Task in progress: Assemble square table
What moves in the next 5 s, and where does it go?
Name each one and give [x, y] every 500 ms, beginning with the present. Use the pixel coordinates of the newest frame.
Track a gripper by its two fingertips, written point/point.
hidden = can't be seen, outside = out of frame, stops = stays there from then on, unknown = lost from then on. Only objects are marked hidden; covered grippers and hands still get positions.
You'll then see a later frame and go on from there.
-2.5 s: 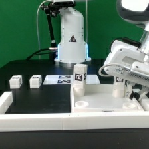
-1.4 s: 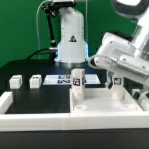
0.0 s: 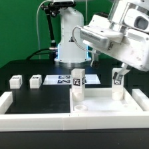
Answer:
gripper: [116, 80]/[96, 69] [108, 75]/[98, 66] [98, 71]/[99, 66] [76, 63]/[89, 62] [60, 66]/[79, 67] [58, 65]/[78, 68] [34, 69]/[55, 68] [27, 78]/[48, 77] [23, 78]/[44, 78] [21, 80]/[42, 80] [22, 82]/[42, 81]

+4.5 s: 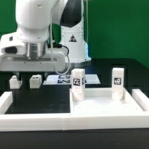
white table leg with markers: [36, 81] [36, 81] [36, 81] [36, 81] [38, 81] [41, 79] [43, 76] [45, 73] [47, 69] [41, 67] [44, 67]
gripper: [21, 80]/[42, 80] [22, 82]/[42, 81] [22, 81]/[42, 81] [25, 82]/[44, 81] [29, 82]/[47, 81] [35, 82]/[43, 82] [37, 80]/[45, 80] [40, 71]/[49, 71] [41, 71]/[51, 70] [36, 66]/[45, 66] [38, 66]/[49, 65]

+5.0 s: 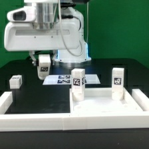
white table leg with markers: [44, 67] [51, 66] [58, 67] [69, 71] [77, 75] [95, 75] [111, 77] [122, 78] [127, 81] [129, 84] [130, 86]
gripper: [38, 66]/[49, 65] [45, 65]/[56, 64] [49, 65]/[61, 64] [67, 73]/[79, 72] [61, 73]/[74, 73] [92, 72]/[106, 72] [100, 74]/[113, 73] [115, 75]/[129, 74] [122, 78]/[135, 77] [123, 80]/[136, 79] [123, 82]/[136, 81]

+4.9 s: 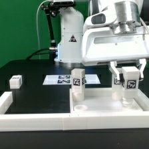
white table leg with markers: [130, 85] [130, 88] [130, 90] [132, 92] [131, 92] [131, 92] [132, 91] [132, 91] [132, 91] [130, 91] [129, 90]
gripper: [123, 82]/[136, 81] [123, 84]/[136, 83] [124, 86]/[136, 85] [126, 88]/[139, 87] [125, 89]/[137, 88] [121, 89]/[141, 87] [117, 89]/[145, 87] [117, 77]/[145, 75] [115, 82]/[142, 78] [115, 85]/[141, 81] [123, 84]/[135, 83]

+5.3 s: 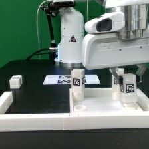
white square tabletop: [104, 103] [104, 103] [106, 102] [109, 101] stops
white table leg with markers: [78, 84] [78, 84] [81, 84] [85, 83] [84, 83] stops
white table leg with markers: [118, 84] [117, 83] [120, 83] [124, 83] [124, 83] stops
white table leg with markers: [129, 90] [129, 91] [131, 91] [133, 91] stops
gripper: [122, 84]/[135, 83] [123, 84]/[136, 83] [126, 83]/[138, 85] [127, 83]/[138, 86] [129, 83]/[138, 86] [125, 83]/[148, 87] [122, 84]/outside [120, 85]/[148, 84] [121, 87]/[145, 83] [127, 86]/[138, 84] [127, 86]/[139, 85]

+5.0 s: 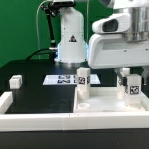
white table leg with markers: [133, 91] [134, 92] [136, 91] [136, 91] [136, 91] [136, 91] [136, 91] [136, 91] [136, 91] [138, 92] [138, 92]
gripper: [127, 86]/[139, 85] [128, 85]/[141, 86] [131, 85]/[142, 87] [128, 84]/[148, 87] [124, 85]/outside [124, 86]/outside [125, 88]/[147, 83] [130, 87]/[141, 84] [131, 87]/[141, 85] [133, 87]/[146, 87] [132, 87]/[145, 87]

